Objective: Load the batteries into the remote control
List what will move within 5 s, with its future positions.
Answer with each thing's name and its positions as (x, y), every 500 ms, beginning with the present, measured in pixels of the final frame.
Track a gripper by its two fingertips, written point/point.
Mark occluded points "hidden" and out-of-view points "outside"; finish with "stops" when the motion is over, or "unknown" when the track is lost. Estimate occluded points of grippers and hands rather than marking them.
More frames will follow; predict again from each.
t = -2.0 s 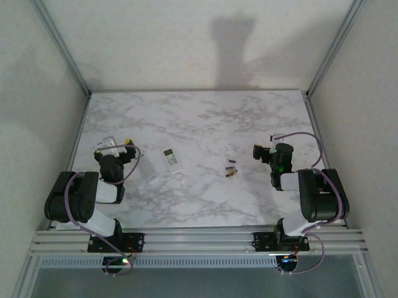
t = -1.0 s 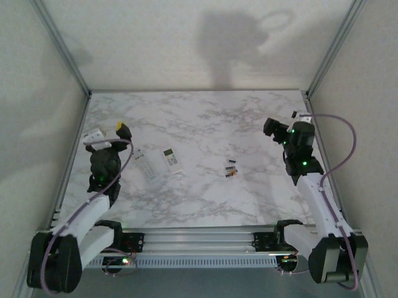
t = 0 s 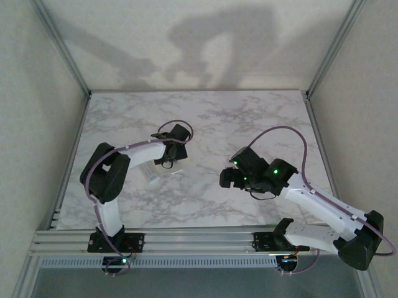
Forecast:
white remote control with display: (172, 160) (175, 159) (196, 120) (213, 91) (218, 84) (226, 99) (216, 113) (212, 115) (211, 115) stops
white battery cover: hidden hidden (207, 114) hidden hidden hidden hidden hidden (220, 127) (218, 127) (217, 128)
robot's left gripper: (161, 158)/(179, 153) (167, 156)/(178, 154) (193, 111)/(200, 107) (215, 83)/(214, 79) (221, 84)/(220, 80) (207, 93)/(215, 83) (203, 109)/(210, 102) (211, 117)/(212, 115) (203, 108)/(204, 106) (202, 107)/(202, 105) (200, 107)/(201, 106)
robot's right gripper: (225, 180)/(248, 184) (228, 178)/(251, 183) (219, 138)/(235, 147) (206, 106)/(216, 114) (206, 101)/(211, 105) (214, 114)/(223, 116) (217, 131)/(228, 124) (214, 138)/(225, 130) (226, 114)/(248, 117) (216, 118)/(222, 131) (214, 121)/(217, 129)

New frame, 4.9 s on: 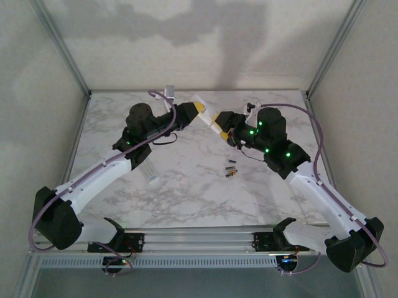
white remote control with display: (208, 115) (207, 116) (205, 118) (204, 119) (203, 119) (201, 120) (195, 119) (178, 121) (172, 135) (166, 143) (165, 145)
white battery cover: (217, 127) (215, 129) (214, 130) (213, 131) (212, 131) (213, 132) (216, 136) (210, 135) (205, 136) (208, 138) hidden
robot's left gripper: (201, 107)/(202, 106) (197, 108)/(198, 106) (196, 107)/(197, 105) (197, 112)/(199, 111) (197, 114)/(199, 113) (195, 112)/(196, 111) (185, 108)/(185, 106) (166, 111)/(167, 109) (163, 130)/(164, 128) (158, 140)/(159, 138) (158, 138)/(158, 137)
robot's right gripper: (213, 119)/(217, 127) (219, 131)/(220, 135) (218, 128)/(225, 140) (212, 126)/(218, 135) (210, 127)/(216, 135) (216, 130)/(218, 132) (223, 139)/(224, 140) (218, 135)/(219, 136) (209, 136)/(210, 136) (216, 136)/(227, 140) (178, 157)/(192, 138)

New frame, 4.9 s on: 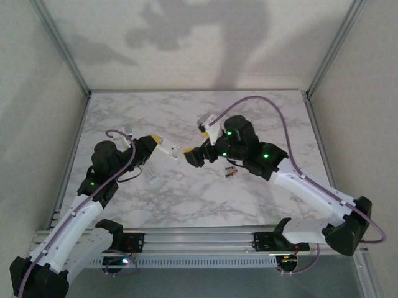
white remote control with display: (165, 145) (166, 145) (185, 166) (199, 185) (200, 188) stops
robot's left gripper: (157, 140)/(158, 138) (158, 136)/(159, 134) (130, 129)/(147, 123) (131, 140)/(152, 152) (159, 157)/(167, 181) (190, 161)/(203, 179) (179, 171)/(195, 173) (184, 170)/(197, 173) (178, 174)/(192, 174) (173, 175)/(188, 174) (173, 176)/(188, 176)
robot's right gripper: (185, 151)/(201, 134) (167, 152)/(172, 141) (190, 173)/(193, 164) (207, 194)/(208, 184) (209, 188)/(212, 172) (229, 157)/(246, 158) (230, 165)/(241, 164) (227, 161)/(236, 157) (226, 161)/(234, 158) (229, 154)/(233, 159) (229, 158)/(233, 164)

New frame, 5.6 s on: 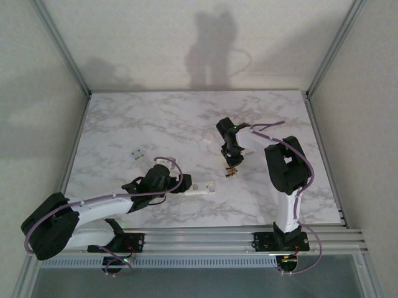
robot's left gripper: (172, 177)/(189, 177) (172, 176)/(188, 175) (171, 181)/(186, 177) (180, 188)/(194, 184) (183, 189)/(195, 186) stops
robot's right gripper: (229, 159)/(232, 164) (231, 158)/(231, 158) (221, 175)/(221, 175) (210, 191)/(210, 191) (210, 191)/(212, 191) (209, 188)/(213, 188) (212, 188)/(214, 188) (211, 188)/(212, 188) (211, 188)/(212, 188) (211, 185)/(213, 185) (210, 184)/(215, 184)

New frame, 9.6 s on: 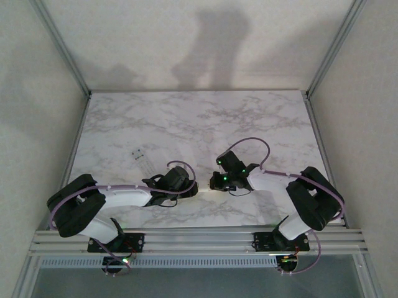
robot's left gripper: (185, 188)/(195, 187) (185, 188)/(195, 187) (176, 178)/(190, 177) (164, 154)/(182, 161) (156, 158)/(177, 169) (154, 156)/(176, 167) (153, 155)/(175, 166) (156, 157)/(178, 169) (160, 159)/(180, 172) (160, 159)/(180, 172) (165, 169)/(182, 168)
robot's right gripper: (211, 186)/(212, 186) (213, 179)/(217, 179) (238, 165)/(243, 167) (232, 171)/(235, 173) (230, 173)/(231, 174) (233, 176)/(235, 178) (234, 177)/(236, 178) (231, 171)/(235, 173) (230, 172)/(234, 173) (233, 174)/(234, 174) (220, 166)/(222, 166)

